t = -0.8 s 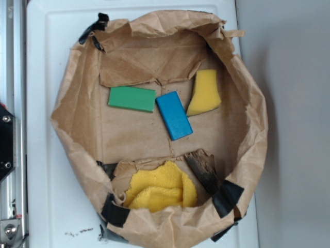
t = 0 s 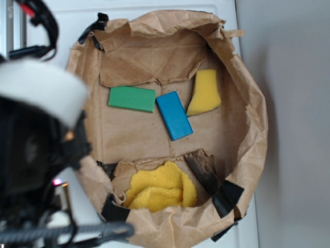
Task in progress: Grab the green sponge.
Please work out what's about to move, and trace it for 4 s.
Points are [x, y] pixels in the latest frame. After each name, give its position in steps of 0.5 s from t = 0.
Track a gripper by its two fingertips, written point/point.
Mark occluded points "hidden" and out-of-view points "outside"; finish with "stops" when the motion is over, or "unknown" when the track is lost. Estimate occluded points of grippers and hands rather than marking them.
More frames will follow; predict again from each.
yellow-green sponge: [205, 94] [205, 94] [205, 94] hidden [205, 94] [205, 94] [205, 94] [205, 94] [196, 91]
robot gripper: [59, 132]/[57, 189] [89, 111]/[86, 171] [147, 98]/[144, 163] [190, 85]/[188, 151] [199, 68]/[199, 130] [202, 62]/[204, 121] [205, 67]/[207, 119] [204, 75]/[205, 111] [194, 78]/[197, 104]

